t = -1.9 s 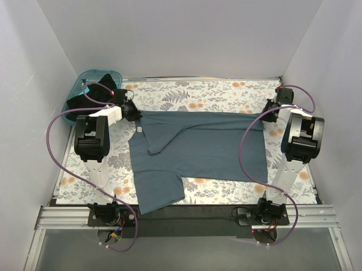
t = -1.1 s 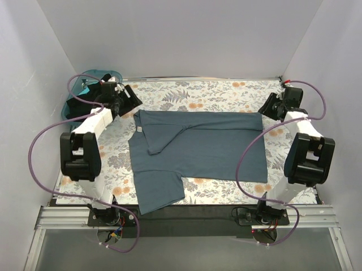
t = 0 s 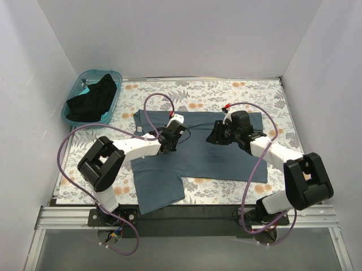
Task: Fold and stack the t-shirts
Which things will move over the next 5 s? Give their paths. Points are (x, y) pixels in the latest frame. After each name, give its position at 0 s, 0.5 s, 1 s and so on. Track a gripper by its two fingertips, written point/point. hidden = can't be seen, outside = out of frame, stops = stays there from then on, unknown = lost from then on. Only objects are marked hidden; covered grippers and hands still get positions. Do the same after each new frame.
robot's left gripper: (166, 143)/(171, 144) (164, 140)/(166, 140) (158, 131)/(160, 132) (154, 119)/(162, 122) (162, 122)/(173, 127) (165, 130)/(173, 134) (167, 132)/(170, 134) (172, 136)/(174, 137) (179, 148)/(182, 149) (177, 146)/(189, 147) (143, 143)/(159, 137)
robot's right gripper: (206, 140)/(212, 140) (209, 142)/(214, 142) (209, 144)/(215, 143) (210, 146)/(216, 145) (218, 147)/(227, 146) (233, 143)/(254, 143) (235, 143)/(257, 143) (236, 143)/(258, 142) (237, 143)/(259, 142) (236, 144)/(258, 143) (232, 145)/(253, 143)

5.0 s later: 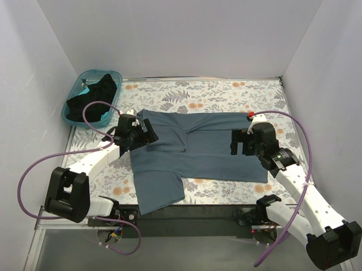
robot's left gripper: (143, 144)/(158, 138) (147, 144)/(161, 138) (152, 148)/(163, 142) (156, 148)/(161, 145) (156, 151)/(158, 149) (156, 151)/(158, 150) (155, 154)/(157, 153) (154, 157)/(156, 155) (152, 158)/(156, 154) (142, 124)/(150, 119) (149, 118)/(154, 115)
robot's right gripper: (232, 145)/(253, 143) (230, 147)/(251, 145) (231, 147)/(251, 145) (221, 146)/(237, 145) (194, 147)/(202, 147) (184, 147)/(188, 148) (184, 148)/(185, 148) (186, 145)/(187, 145) (188, 147)/(190, 147) (216, 125)/(225, 125) (247, 116)/(255, 119)

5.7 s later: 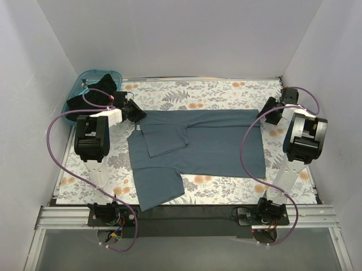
blue-grey t-shirt: (192, 151) (192, 151) (192, 151) (193, 146) (194, 137) stops
robot's left gripper: (143, 117)/(146, 114) (140, 115)/(148, 108) (146, 111)/(154, 106) (147, 114)/(155, 109) (148, 105)/(160, 97) (123, 104)/(140, 92) (121, 151)/(136, 140) (133, 157)/(145, 148) (133, 150)/(143, 143) (134, 155)/(142, 150) (137, 154)/(140, 152)
robot's right gripper: (258, 116)/(265, 121) (254, 108)/(261, 113) (242, 113)/(250, 117) (241, 113)/(248, 117) (247, 102)/(254, 106) (259, 98)/(270, 101) (253, 135)/(268, 140) (249, 145)/(264, 149) (250, 147)/(265, 151) (254, 151)/(267, 155) (255, 159)/(266, 162)

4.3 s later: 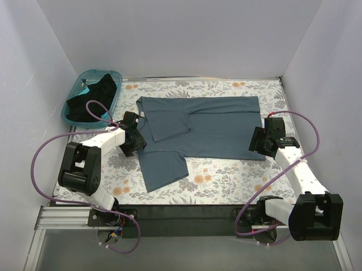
robot's left gripper: (133, 155)/(143, 148) (136, 154)/(141, 151) (138, 153)/(140, 152) (138, 153)/(140, 152) (138, 153)/(140, 152) (138, 154)/(139, 153) (133, 162)/(134, 161) (129, 147)/(131, 146) (131, 136)/(133, 135) stops
robot's right gripper: (253, 149)/(266, 152) (255, 157)/(266, 160) (256, 161)/(266, 164) (260, 156)/(269, 161) (260, 155)/(267, 159) (263, 156)/(264, 157) (264, 164)/(264, 164) (265, 147)/(266, 148) (264, 139)/(265, 140) (263, 133)/(264, 134) (262, 130)/(263, 131)

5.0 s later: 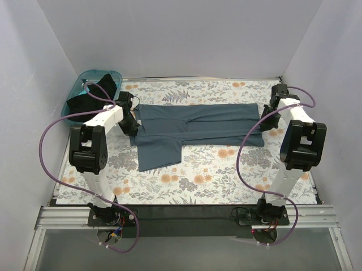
blue-grey t-shirt: (193, 130) (193, 130) (195, 134) (196, 137) (197, 141) stops
robot's left gripper: (134, 136)/(135, 135) (134, 135)/(135, 134) (130, 144)/(131, 143) (130, 156)/(131, 155) (131, 160)/(132, 159) (132, 159)/(133, 158) (132, 159)/(134, 158) (133, 158)/(135, 157) (134, 158)/(135, 157) stops
robot's right gripper: (262, 131)/(263, 131) (263, 133)/(264, 133) (261, 155)/(262, 155) (262, 172)/(263, 172) (256, 178)/(265, 183) (258, 175)/(266, 182) (259, 172)/(266, 180) (258, 172)/(263, 180) (258, 171)/(263, 180) (257, 175)/(262, 183) (258, 176)/(262, 183)

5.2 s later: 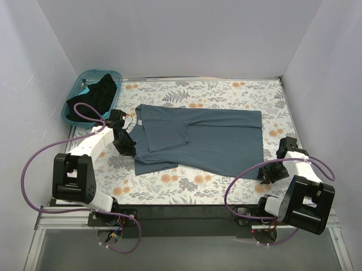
blue-grey t-shirt: (197, 141) (196, 139) (195, 137) (194, 135) (194, 133) stops
robot's left gripper: (134, 155)/(136, 154) (134, 155)/(136, 154) (132, 146)/(134, 145) (134, 136)/(135, 135) (133, 130)/(135, 129) (135, 127)/(136, 126) (135, 127)/(136, 126) (135, 126)/(136, 125) (135, 124)/(137, 122) (127, 131)/(140, 121) (134, 156)/(148, 150)
robot's right gripper: (259, 178)/(262, 183) (260, 179)/(261, 180) (267, 157)/(268, 158) (265, 145)/(266, 145) (261, 139)/(262, 140) (262, 139)/(262, 140) (260, 140)/(261, 140) (259, 136)/(260, 137) (258, 134)/(260, 136) (258, 128)/(267, 135) (243, 140)/(254, 144)

